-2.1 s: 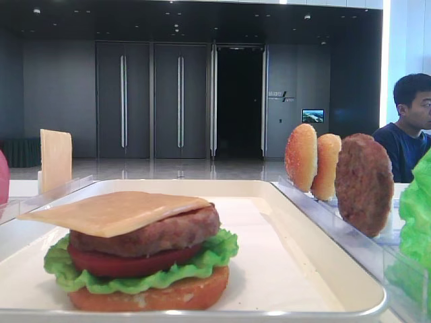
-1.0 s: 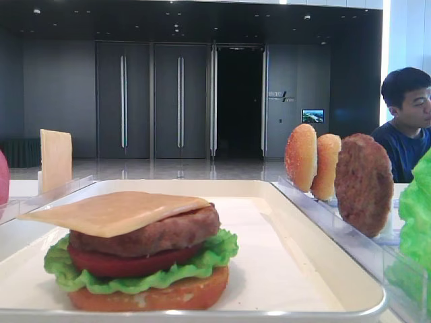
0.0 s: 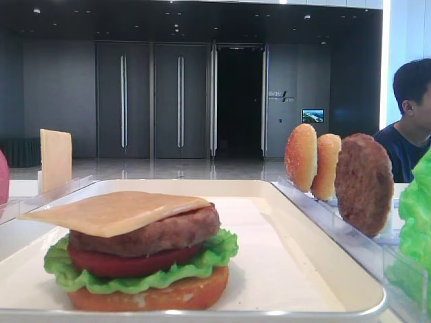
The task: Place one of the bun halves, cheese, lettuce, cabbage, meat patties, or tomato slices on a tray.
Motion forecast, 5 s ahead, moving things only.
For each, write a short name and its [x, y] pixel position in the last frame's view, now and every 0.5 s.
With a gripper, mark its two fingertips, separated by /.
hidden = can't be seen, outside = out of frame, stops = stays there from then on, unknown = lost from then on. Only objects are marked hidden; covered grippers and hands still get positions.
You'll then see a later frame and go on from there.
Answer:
robot's right gripper: outside outside [413, 20]/outside [386, 62]/[418, 65] [378, 62]/[409, 65] [317, 59]/[346, 64] [282, 84]/[311, 89] [290, 102]/[319, 104] [289, 126]/[318, 128] [286, 129]/[315, 131] [280, 139]/[310, 142]

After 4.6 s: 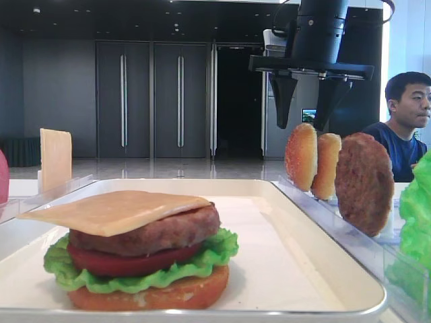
sesame top bun half: [301, 157] [301, 157] [300, 157] [295, 145] [285, 121] [266, 63] [276, 50] [243, 14] hidden [84, 0] [92, 23]
robot's right gripper: [285, 131]/[314, 133] [280, 139]/[310, 142] [289, 143]/[306, 144] [288, 141]/[305, 142] [276, 106]/[292, 109] [257, 42]/[272, 49] [265, 26]/[282, 34] outside outside outside outside

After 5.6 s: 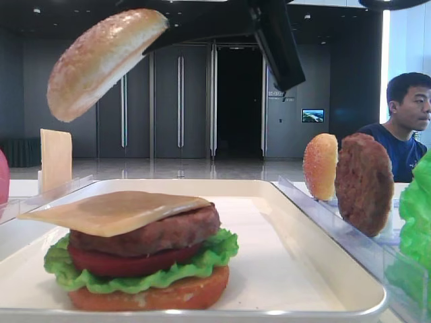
sesame top bun half: [104, 63] [112, 89] [117, 95] [119, 123] [120, 140] [120, 149] [120, 154] [124, 159] [135, 169] [144, 182] [147, 186]
robot's right gripper: [125, 21]/[142, 51] [141, 55]/[156, 85] [143, 52]/[157, 84] [146, 69]/[160, 99] [145, 89]/[159, 118] [146, 104]/[159, 133] [146, 105]/[160, 134] [145, 104]/[166, 145] [148, 110]/[175, 160] [181, 107]/[214, 149] [212, 61]/[247, 97]

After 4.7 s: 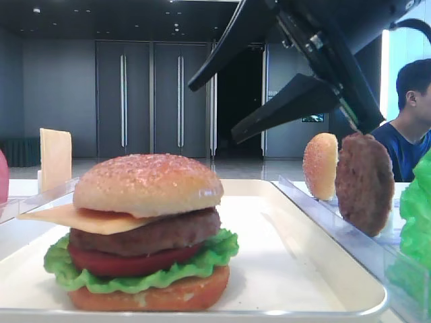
robot's right gripper: [194, 92]/[227, 131] [228, 47]/[265, 79] [301, 23]/[339, 40] [391, 19]/[427, 26] outside outside outside stops

